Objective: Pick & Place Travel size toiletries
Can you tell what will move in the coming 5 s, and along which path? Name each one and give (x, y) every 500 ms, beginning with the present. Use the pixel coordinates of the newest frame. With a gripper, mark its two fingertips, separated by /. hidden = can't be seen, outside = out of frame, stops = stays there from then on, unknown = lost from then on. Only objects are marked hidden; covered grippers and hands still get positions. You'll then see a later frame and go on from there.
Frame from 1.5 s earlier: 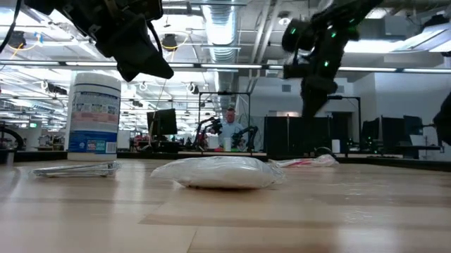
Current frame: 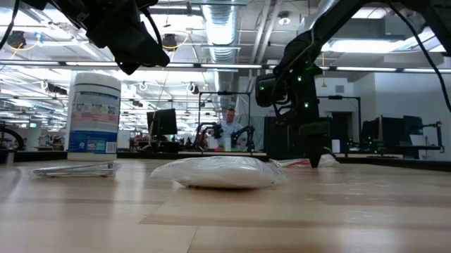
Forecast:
red toothbrush in clear wrapper: (304, 162) (292, 125) (280, 88) (330, 44) (404, 4) hidden hidden hidden hidden hidden hidden
robot's left gripper: (168, 61)/(168, 61) (168, 59)/(168, 59) (168, 57)/(168, 57) (168, 57)/(168, 57) (168, 53)/(168, 53) (176, 51)/(176, 51) (186, 26)/(186, 26) (186, 17)/(186, 17) (188, 12)/(188, 12) stops
robot's right gripper: (318, 172)/(314, 167) (314, 166)/(313, 165) (280, 122)/(280, 122) (300, 39)/(300, 39) (450, 22)/(450, 22) outside outside outside outside outside outside

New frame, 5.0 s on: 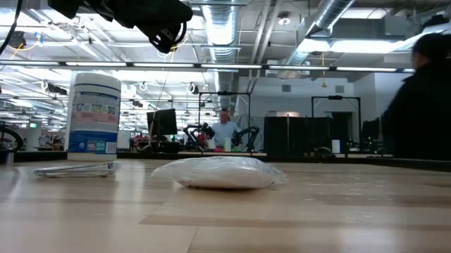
white vanity pack: (219, 172) (219, 172) (219, 172) (219, 172) (219, 172) (219, 172) (219, 172) (219, 172) (219, 172) (226, 168) (235, 162)
robot's left gripper: (188, 11)/(188, 11) (189, 9)/(189, 9) (188, 9)/(188, 9) (188, 9)/(188, 9) outside outside outside outside outside stops
robot's right gripper: outside outside outside outside outside (428, 65)/(428, 65) (314, 65)/(314, 65) (258, 74)/(258, 74) (264, 119)/(265, 120) (251, 158)/(258, 166) (252, 165)/(258, 169)

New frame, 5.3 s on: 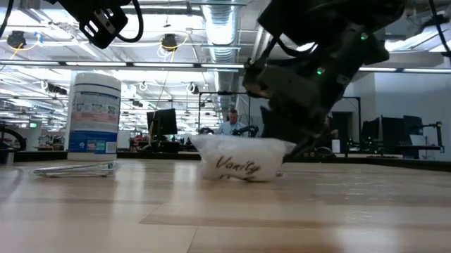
white vanity pack: (240, 159) (226, 162) (211, 165) (196, 167) (180, 168) (165, 169) (156, 134) (150, 89) hidden hidden hidden
robot's left gripper: outside (129, 18)/(129, 18) (191, 60)/(180, 60) (186, 91)/(167, 98) (192, 146)/(174, 158) (174, 156)/(158, 166) (163, 159)/(162, 160) (154, 48)/(154, 48) (148, 2)/(148, 2) outside outside
robot's right gripper: (255, 185)/(257, 186) (245, 178)/(245, 178) (241, 176)/(241, 176) (226, 166)/(226, 166) (206, 194)/(206, 194) (208, 193)/(208, 193) (206, 176)/(206, 176) (219, 42)/(217, 52) (218, 20)/(208, 47) (211, 43)/(206, 64) (206, 57)/(203, 69)

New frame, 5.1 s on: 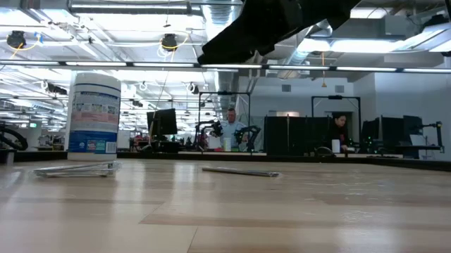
robot's right gripper: (204, 54)/(200, 64) (197, 43)/(190, 47) (197, 46)/(191, 51) (197, 37)/(189, 44) (198, 41)/(190, 47) (197, 40)/(189, 47) (198, 41)/(190, 48) (204, 51)/(196, 59) (163, 70)/(162, 73) (170, 82)/(169, 83) (166, 82)/(166, 82)

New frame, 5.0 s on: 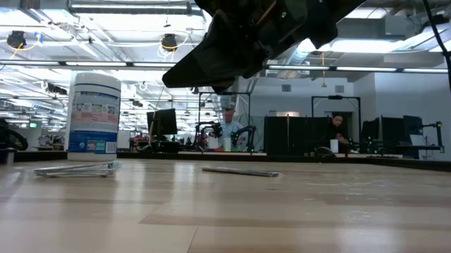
wrapped metal nail clipper: (76, 170) (76, 170) (76, 170) (76, 170) (76, 170) (90, 162) (126, 141) (181, 93) hidden hidden hidden
robot's left gripper: outside outside (49, 75)/(49, 75) (54, 60)/(54, 60) (53, 59)/(53, 59) (47, 56)/(47, 56) (61, 49)/(61, 49) (90, 4)/(90, 4) (108, 8)/(108, 8) (124, 18)/(124, 18) (127, 20)/(127, 20)
robot's right gripper: (166, 82)/(166, 82) (165, 81)/(165, 81) (132, 86)/(134, 88) (84, 130)/(104, 138) (74, 176)/(99, 177) (85, 200)/(106, 195) (103, 199)/(107, 198) (180, 100)/(182, 100) outside outside outside

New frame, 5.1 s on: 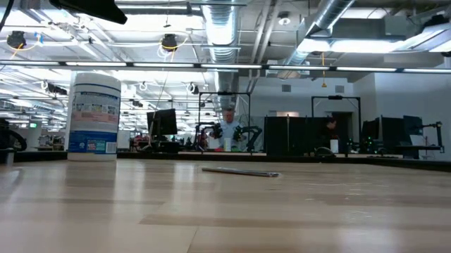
robot's left gripper: (126, 21)/(126, 21) (126, 21)/(126, 21) (155, 45)/(155, 45) (197, 102)/(197, 102) (214, 133)/(214, 133) (213, 153)/(213, 153) (209, 155)/(209, 155) (209, 156)/(209, 156) (209, 162)/(209, 162) (203, 169)/(203, 169) (199, 172)/(199, 172)
robot's right gripper: outside outside (325, 28)/(331, 32) (282, 78)/(282, 78) (250, 90)/(250, 90) (252, 101)/(252, 101) (252, 101)/(252, 101) (252, 101)/(252, 101) (253, 102)/(253, 102) (256, 107)/(256, 107) (267, 127)/(275, 133)

